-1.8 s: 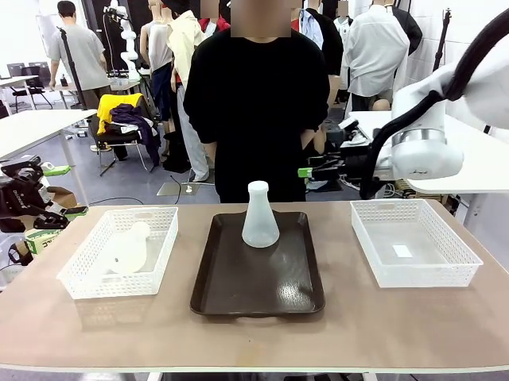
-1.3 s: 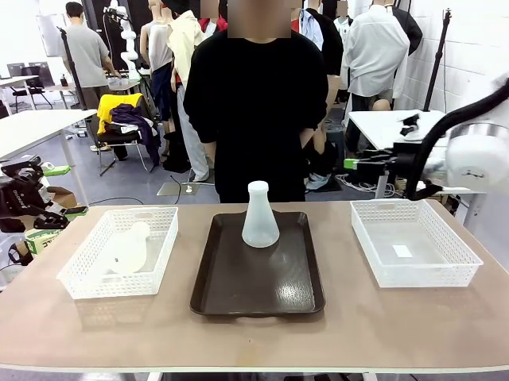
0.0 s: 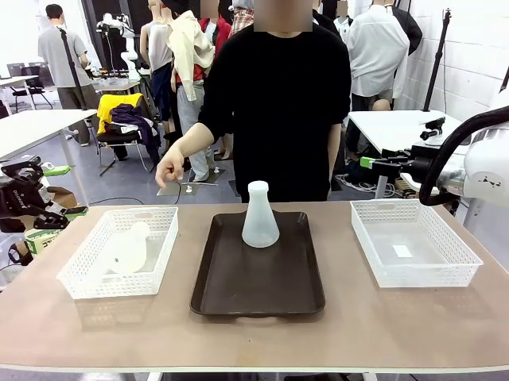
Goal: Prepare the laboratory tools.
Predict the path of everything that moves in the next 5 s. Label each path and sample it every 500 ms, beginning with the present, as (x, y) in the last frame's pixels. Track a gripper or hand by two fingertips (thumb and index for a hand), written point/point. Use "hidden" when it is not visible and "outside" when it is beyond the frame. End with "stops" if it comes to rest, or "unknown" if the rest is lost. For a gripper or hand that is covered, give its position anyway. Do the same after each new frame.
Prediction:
hand on the left: (179, 179)/(165, 189) (178, 182)/(160, 193) (177, 185)/(156, 197) (176, 187)/(152, 200) (172, 186)/(148, 201) (170, 186)/(146, 201) (170, 186)/(146, 201) (172, 187)/(149, 201) (177, 187)/(155, 199) (190, 188)/(174, 193) (216, 186)/(204, 194)
robot's left gripper: (68, 173)/(85, 210) (68, 173)/(85, 210) (68, 173)/(85, 210) (68, 173)/(85, 210) (81, 168)/(86, 202) (102, 187)/(79, 208) (121, 205)/(86, 214) (135, 212)/(102, 214) (147, 220)/(116, 222) (152, 229)/(122, 230) (154, 232)/(124, 233)

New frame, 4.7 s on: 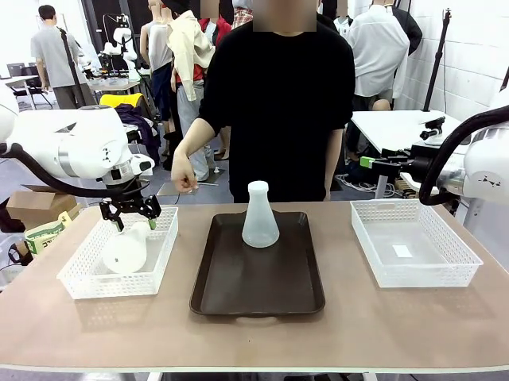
large translucent conical flask: (127, 249) (127, 249) (129, 248) (123, 248) (123, 248) (123, 248) (123, 248) (123, 248) (121, 240) (113, 222) (108, 210)
hand on the left: (195, 188)/(182, 191) (227, 189)/(213, 198) (227, 202)/(220, 210) stops
robot's left gripper: (153, 229)/(123, 230) (155, 235)/(126, 236) (151, 236)/(132, 236) (147, 237)/(131, 237) (147, 237)/(131, 237) (147, 237)/(131, 237) (147, 237)/(131, 237) (147, 237)/(131, 237) (146, 231)/(129, 231) (139, 204)/(122, 206) (137, 195)/(119, 195)

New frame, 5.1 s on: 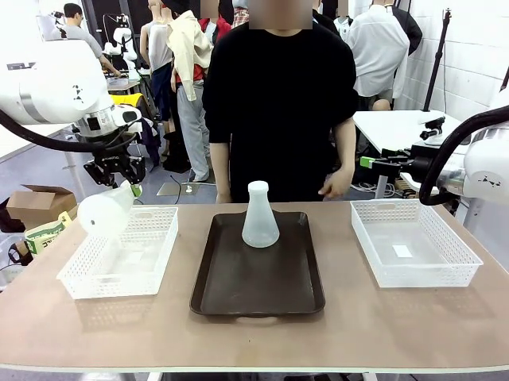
large translucent conical flask: (107, 210) (107, 210) (111, 209) (118, 206) (124, 203) (150, 183) (186, 164) (189, 169) (192, 174) (208, 183) (218, 195)
hand on the left: (231, 202)/(224, 210) (239, 201)/(233, 209) (242, 200)/(237, 209) (242, 201)/(236, 210) (241, 202)/(236, 210) (239, 202)/(234, 210) (234, 202)/(228, 210) (231, 202)/(225, 210) (228, 202)/(222, 210) outside outside
hand on the right: (320, 193)/(327, 198) (306, 184)/(307, 197) (298, 183)/(297, 200) (295, 187)/(294, 206) (291, 191)/(291, 212) (287, 193)/(286, 214) (287, 192)/(287, 214) (286, 192)/(285, 214) (284, 193)/(282, 214) (291, 189)/(289, 207) (306, 180)/(301, 191)
robot's left gripper: (137, 195)/(119, 196) (137, 196)/(119, 197) (137, 196)/(119, 197) (137, 196)/(119, 197) (140, 195)/(123, 196) (177, 163)/(163, 162) (211, 133)/(204, 133) (201, 139)/(196, 138) (207, 142)/(203, 140) (223, 149)/(221, 137) (233, 176)/(233, 163)

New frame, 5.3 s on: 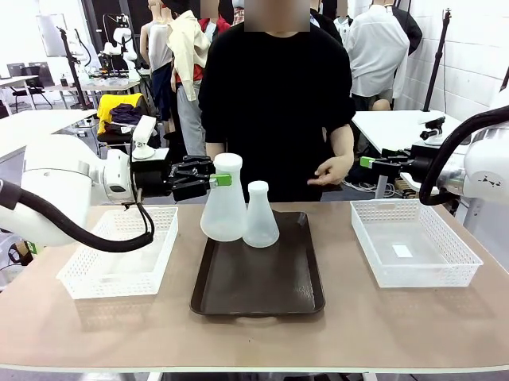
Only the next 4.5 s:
large translucent conical flask: (224, 202) (238, 218) (253, 237) (258, 250) (254, 255) (248, 258) stops
robot's left gripper: (232, 177)/(232, 166) (237, 188)/(239, 176) (267, 219)/(269, 206) (268, 231)/(270, 217) (265, 236)/(267, 224) (262, 243)/(264, 222) stops

